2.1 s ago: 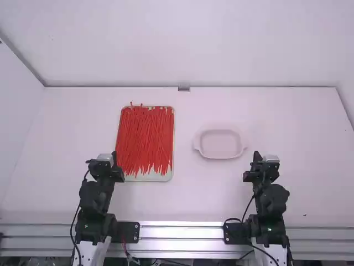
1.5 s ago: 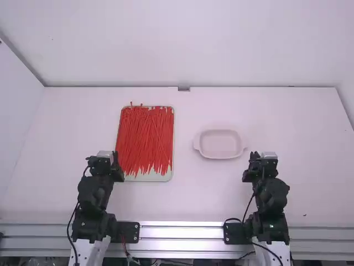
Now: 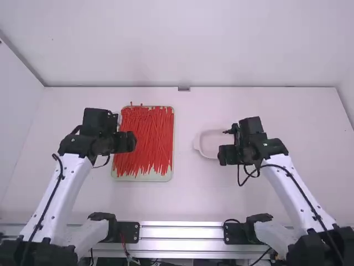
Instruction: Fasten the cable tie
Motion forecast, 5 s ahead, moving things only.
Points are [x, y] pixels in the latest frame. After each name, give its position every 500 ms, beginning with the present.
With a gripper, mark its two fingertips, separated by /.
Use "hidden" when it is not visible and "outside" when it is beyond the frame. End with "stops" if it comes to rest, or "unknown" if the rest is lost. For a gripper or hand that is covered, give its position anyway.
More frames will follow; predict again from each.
robot's left gripper: [116, 143]/[137, 141] [117, 143]/[140, 139] [118, 134]/[141, 130] [123, 115]/[145, 111] [129, 99]/[149, 96] [137, 100]/[156, 98] [146, 110]/[162, 109] [145, 109]/[156, 108] [145, 107]/[152, 107] [146, 110]/[152, 109] [148, 110]/[150, 110]
robot's right gripper: [218, 156]/[239, 155] [213, 158]/[236, 156] [211, 153]/[235, 151] [205, 138]/[228, 136] [201, 131]/[223, 130] [195, 129]/[216, 127] [196, 132]/[217, 129] [189, 135]/[209, 131] [184, 140]/[205, 133] stops

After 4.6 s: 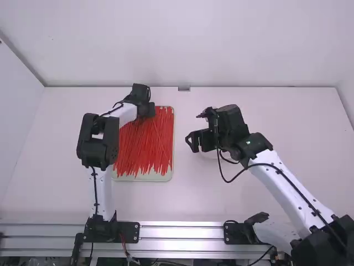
red cable tie: [139, 141] [138, 134] [138, 128] [137, 126] [133, 138] [129, 150] [141, 146] [158, 139] [173, 136] [182, 136] [182, 137]
robot's left gripper: [146, 111]/[152, 111] [149, 111]/[150, 110] [146, 106]/[147, 106] [133, 88]/[134, 88] [131, 86]/[132, 86] [120, 111]/[121, 111] [139, 113]/[140, 113] [152, 100]/[152, 100] [168, 97]/[168, 97] [177, 98]/[177, 98] [177, 99]/[177, 99]
robot's right gripper: [186, 139]/[207, 133] [187, 139]/[207, 133] [187, 139]/[207, 133] [189, 137]/[210, 132] [193, 135]/[214, 130] [191, 134]/[211, 129] [184, 134]/[202, 127] [176, 132]/[190, 122] [166, 132]/[181, 120] [167, 128]/[177, 122] [171, 126]/[177, 122]

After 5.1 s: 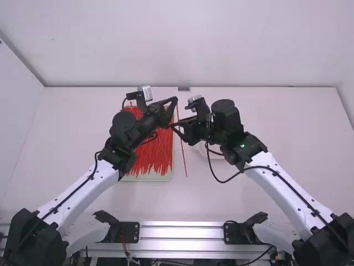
red cable tie: [181, 137] [180, 137] [179, 136] [180, 136] [181, 135] [183, 134] [204, 120] [214, 109] [201, 111] [197, 111] [197, 110]
robot's left gripper: [176, 99]/[176, 99] [174, 98]/[174, 98] [174, 98]/[174, 98] [174, 98]/[174, 98] [174, 96]/[175, 96] [169, 98]/[180, 97] [149, 87]/[163, 87] [158, 77]/[166, 93] [183, 81]/[184, 107] [192, 80]/[190, 105] [193, 82]/[192, 99]
robot's right gripper: [171, 126]/[177, 122] [178, 122]/[178, 122] [176, 122]/[176, 122] [175, 123]/[177, 122] [172, 124]/[177, 121] [176, 123]/[176, 123] [198, 108]/[198, 108] [212, 99]/[212, 99] [194, 106]/[194, 106] [191, 106]/[191, 106] [190, 104]/[190, 104]

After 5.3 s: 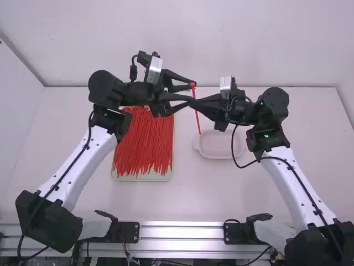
red cable tie: [196, 109] [196, 108] [196, 108] [195, 108] [194, 108] [192, 104] [189, 98] [189, 95] [189, 96] [195, 93] [216, 74]
robot's left gripper: [196, 85]/[195, 99] [196, 87]/[195, 95] [198, 90]/[198, 90] [197, 89]/[197, 89] [197, 89]/[197, 89] [192, 81]/[192, 81] [189, 67]/[189, 67] [189, 67]/[189, 67] [189, 66]/[189, 66] [189, 53]/[192, 83] [187, 62]/[194, 87]
robot's right gripper: [190, 103]/[190, 103] [190, 103]/[190, 103] [190, 103]/[190, 103] [190, 104]/[190, 104] [190, 105]/[190, 104] [189, 118]/[190, 105] [190, 124]/[190, 114] [190, 126]/[189, 120] [188, 124]/[188, 124] [190, 123]/[190, 123] [208, 103]/[208, 103]

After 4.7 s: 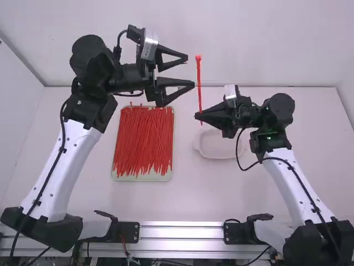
red cable tie: [200, 90] [227, 63] [249, 57] [265, 63] [247, 65] [221, 64] [199, 62] [195, 64] [190, 66] [186, 68] [176, 69]
robot's left gripper: [188, 58]/[193, 84] [188, 64]/[194, 88] [187, 63]/[194, 88] [187, 62]/[194, 86] [180, 54]/[194, 73] [176, 48]/[192, 64] [172, 40]/[189, 51] [171, 37]/[178, 38] [171, 35]/[176, 35] [171, 33]/[171, 33] [170, 35]/[170, 35]
robot's right gripper: [196, 115]/[196, 115] [216, 95]/[216, 95] [238, 85]/[238, 85] [254, 92]/[254, 92] [246, 95]/[246, 95] [219, 91]/[219, 91] [211, 92]/[211, 92] [205, 94]/[205, 94] [205, 94]/[205, 94] [201, 96]/[201, 96] [184, 100]/[206, 99]

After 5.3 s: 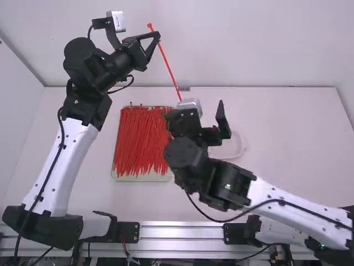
red cable tie: [169, 69] [167, 73] [169, 86] [174, 91] [184, 89] [185, 89] [185, 87] [185, 84] [181, 84] [178, 88] [181, 106]
robot's left gripper: [158, 34]/[158, 34] [164, 43]/[164, 43] [170, 63]/[170, 63] [178, 68]/[178, 68] [189, 65]/[189, 65] [189, 63]/[189, 63] [187, 54]/[188, 59] [187, 53]/[187, 53] [182, 51]/[182, 51] [177, 53]/[177, 53] [183, 73]/[183, 73]
robot's right gripper: [186, 107]/[221, 102] [224, 118]/[263, 104] [220, 115]/[254, 93] [215, 107]/[231, 82] [197, 119]/[199, 89] [184, 106]/[184, 97] [184, 100]/[184, 100] [184, 98]/[184, 98] [184, 113]/[184, 84] [201, 117]/[198, 90] [206, 119]/[205, 88]

